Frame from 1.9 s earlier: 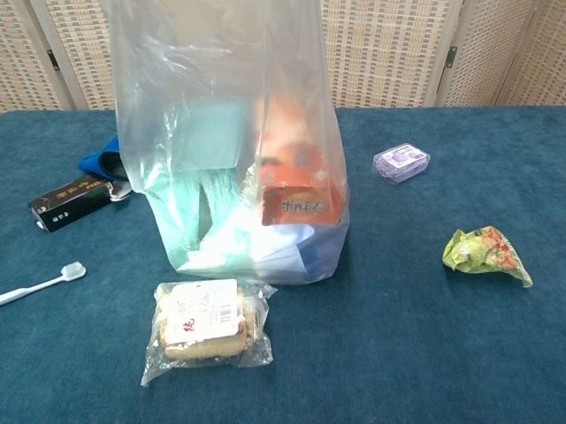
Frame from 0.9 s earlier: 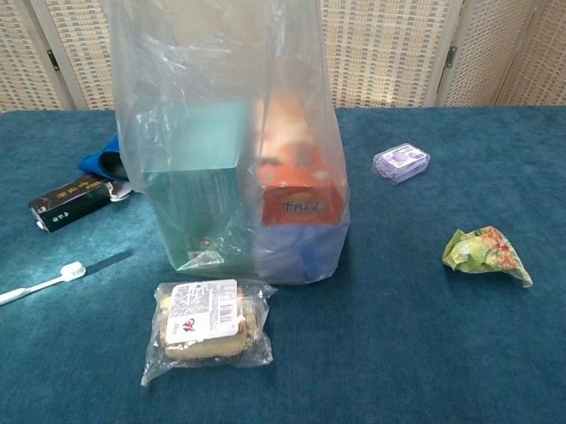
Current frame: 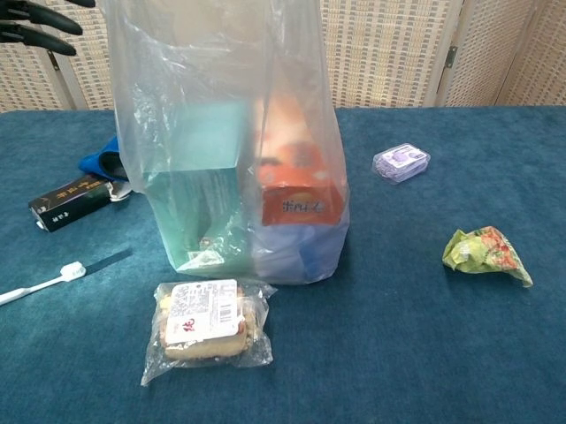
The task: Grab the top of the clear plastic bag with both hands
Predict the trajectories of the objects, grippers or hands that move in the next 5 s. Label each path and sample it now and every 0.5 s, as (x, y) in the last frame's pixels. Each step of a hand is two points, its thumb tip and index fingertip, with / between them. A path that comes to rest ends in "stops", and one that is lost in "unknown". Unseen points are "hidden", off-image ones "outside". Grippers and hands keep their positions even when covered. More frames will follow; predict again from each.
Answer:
clear plastic bag of groceries: (232, 138) (234, 139) (239, 141) stops
left black robot hand: (55, 0)/(93, 4) (111, 0)/(150, 4) (146, 0)/(188, 3) (152, 0)/(194, 0) (172, 0)/(216, 1) (181, 0)/(225, 0) (187, 0)/(230, 3) (189, 0)/(232, 2) (192, 0)/(237, 2) (202, 0)/(252, 0) (204, 0)/(255, 1)

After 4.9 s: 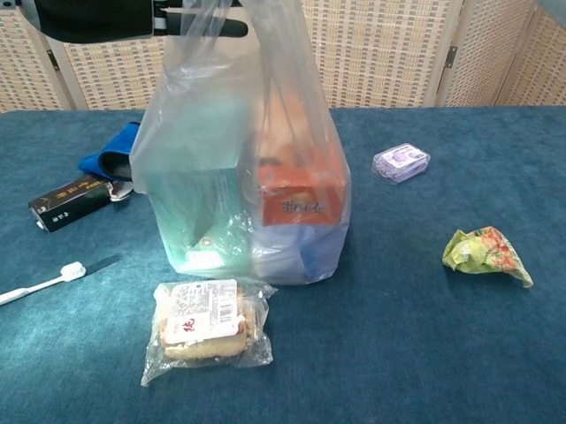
clear plastic bag of groceries: (242, 145) (238, 144) (233, 141) (228, 141) (231, 142) (232, 142) (231, 143) (230, 142) (232, 143) (235, 143) (237, 144)
left black robot hand: (205, 0)/(256, 1) (200, 0)/(250, 1) (193, 0)/(242, 0) (180, 0)/(232, 1) (191, 0)/(240, 1) (198, 0)/(244, 2) (192, 0)/(235, 1) (196, 0)/(240, 2) (208, 0)/(253, 2) (213, 0)/(257, 0) outside

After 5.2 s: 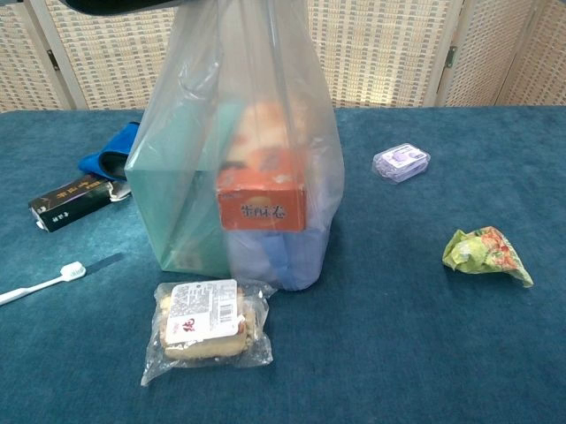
clear plastic bag of groceries: (238, 144) (238, 145) (241, 148) (241, 149) (242, 150) (243, 150) (244, 150) (243, 149) (234, 148) (203, 146) (189, 141)

